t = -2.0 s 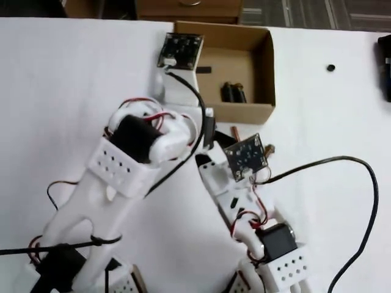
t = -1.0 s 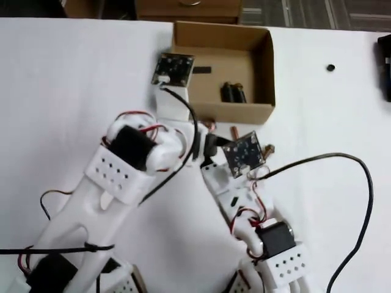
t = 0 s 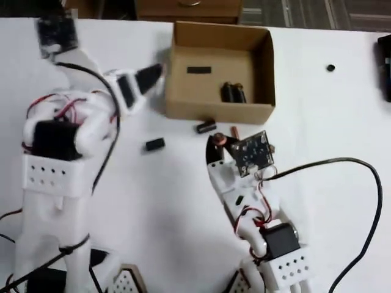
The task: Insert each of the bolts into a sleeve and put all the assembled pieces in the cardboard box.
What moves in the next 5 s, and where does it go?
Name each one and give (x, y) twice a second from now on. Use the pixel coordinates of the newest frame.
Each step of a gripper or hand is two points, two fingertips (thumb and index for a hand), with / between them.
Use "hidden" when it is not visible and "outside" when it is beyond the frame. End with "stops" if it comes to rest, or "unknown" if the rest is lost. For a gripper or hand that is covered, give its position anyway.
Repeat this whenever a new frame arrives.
copper bolt: (220, 143) (227, 145) (228, 160) (228, 178) (228, 185) (228, 185) (228, 185) (228, 185) (228, 185) (228, 185) hidden
left gripper: (101, 92)/(162, 68) (94, 121)/(124, 117) (94, 138)/(113, 137) (96, 151)/(108, 150) (97, 156)/(106, 155) (114, 154)/(124, 154) (121, 161)/(130, 161) (125, 168)/(135, 169) (124, 169)/(133, 170) (121, 168)/(130, 168) (101, 171)/(110, 171)
right gripper: (212, 138)/(225, 136) (219, 140)/(231, 139) (220, 153)/(233, 151) (220, 169)/(232, 166) (241, 165)/(254, 162) (302, 170)/(315, 171) (294, 167)/(306, 167) (279, 162)/(292, 161) (263, 167)/(275, 165) (247, 175)/(258, 171) (231, 160)/(242, 156)

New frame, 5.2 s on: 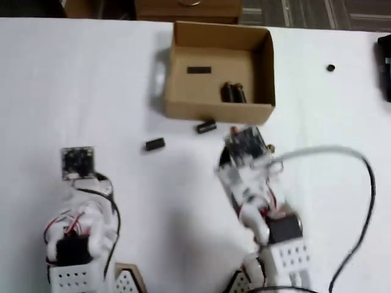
left gripper: (89, 173)/(98, 173) (64, 193)/(72, 191) (63, 193)/(71, 191) (62, 194)/(71, 192) (61, 194)/(70, 192) (81, 180)/(90, 178) (130, 153)/(139, 153) (170, 142)/(180, 143) (195, 157)/(206, 158) (208, 166)/(223, 166) (217, 173)/(233, 171)
right gripper: (225, 148)/(236, 145) (175, 129)/(182, 117) (166, 138)/(172, 126) (157, 147)/(162, 134) (152, 145)/(156, 134) (175, 116)/(181, 108) (225, 76)/(234, 70) (245, 84)/(255, 78) (285, 111)/(295, 105) (292, 120)/(302, 115) (296, 126)/(307, 121)

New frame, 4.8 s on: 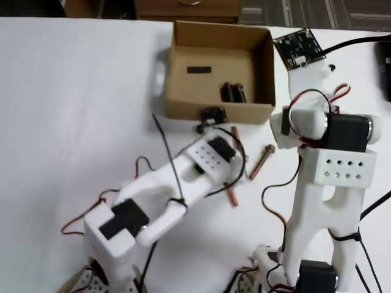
copper bolt: (228, 185) (228, 185) (228, 185) (225, 183) (215, 154) hidden (243, 66) (254, 81) (268, 98) (269, 105) (265, 106)
black sleeve: hidden hidden hidden hidden hidden (261, 132) (260, 141) (260, 145) (261, 147) hidden hidden
left gripper: (216, 172)/(233, 170) (219, 175)/(235, 173) (219, 174)/(230, 172) (217, 172)/(226, 170) (209, 143)/(217, 142) (189, 81)/(198, 80) (226, 68)/(235, 69) (247, 82)/(257, 84) (261, 99)/(270, 102) (262, 106)/(272, 109) (258, 108)/(269, 110)
right gripper: (296, 126)/(307, 121) (296, 126)/(307, 121) (295, 128)/(306, 123) (293, 129)/(304, 125) (288, 120)/(299, 117) (260, 130)/(273, 127) (252, 140)/(267, 139) (252, 144)/(267, 143) (254, 146)/(268, 145) stops

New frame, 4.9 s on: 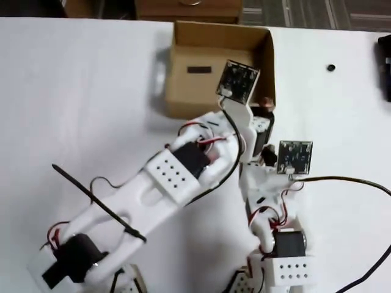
copper bolt: (266, 106) (261, 104) (260, 104) (260, 104) (258, 106) (262, 122) hidden hidden hidden (292, 108) (262, 56)
black sleeve: hidden (260, 150) (260, 150) hidden hidden hidden hidden hidden hidden (290, 115) (261, 61)
left gripper: (259, 108)/(269, 110) (255, 106)/(265, 109) (253, 106)/(264, 108) (253, 106)/(263, 108) (252, 107)/(262, 109) (255, 125)/(265, 126) (253, 123)/(276, 139) (250, 122)/(287, 151) (187, 132)/(214, 149) (126, 147)/(139, 148) (130, 161)/(140, 161)
right gripper: (252, 148)/(266, 147) (251, 148)/(266, 147) (251, 148)/(266, 147) (247, 150)/(261, 150) (246, 151)/(260, 150) (255, 146)/(269, 146) (255, 146)/(270, 146) (256, 146)/(271, 146) (273, 134)/(288, 135) (283, 109)/(298, 111) (249, 66)/(262, 64)

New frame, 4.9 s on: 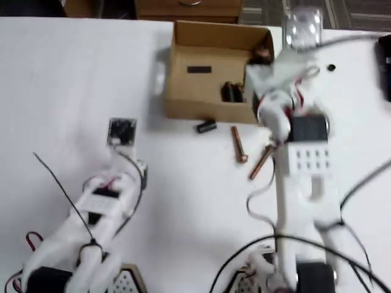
copper bolt: (262, 56) hidden hidden hidden hidden hidden hidden (231, 93) stops
black sleeve: (261, 61) hidden hidden hidden hidden hidden hidden (230, 95) stops
bolt in black sleeve: (227, 92) hidden (202, 96) (204, 97) (191, 92) (184, 92) stops
left gripper: (131, 162)/(141, 163) (128, 153)/(137, 153) (128, 153)/(137, 153) (128, 153)/(137, 153) (128, 153)/(137, 153) (128, 153)/(137, 153) (128, 153)/(137, 153) (128, 153)/(137, 153) (126, 153)/(134, 153) (119, 151)/(128, 151) (111, 144)/(119, 144)
right gripper: (255, 59)/(268, 58) (224, 91)/(236, 89) (220, 90)/(232, 87) (220, 91)/(233, 88) (217, 92)/(246, 70) (229, 91)/(260, 68) (251, 105)/(270, 75) (245, 149)/(249, 116) (240, 177)/(239, 144) (241, 178)/(241, 151) (242, 178)/(243, 156)
human hand: outside outside (305, 291)/(292, 272) (276, 246)/(277, 228) outside outside outside outside outside outside outside

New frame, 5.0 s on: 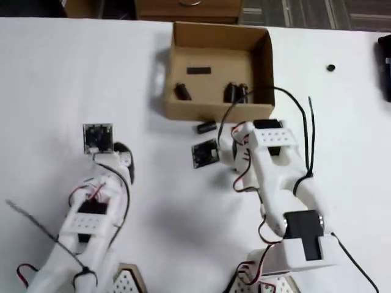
left gripper: (111, 144)/(119, 144) (110, 149)/(119, 149) (111, 151)/(119, 151) (111, 151)/(119, 151) (111, 151)/(119, 151) (111, 151)/(119, 151) (111, 150)/(120, 150) (112, 150)/(121, 150) (143, 145)/(152, 145) (182, 138)/(191, 139) (213, 133)/(222, 134)
right gripper: (242, 178)/(243, 156) (243, 177)/(243, 156) (243, 173)/(244, 151) (240, 177)/(240, 156) (239, 180)/(238, 162) (239, 178)/(239, 165) (242, 168)/(241, 156) (244, 159)/(244, 147) (273, 155)/(276, 145) (309, 153)/(315, 145) (337, 151)/(346, 145)

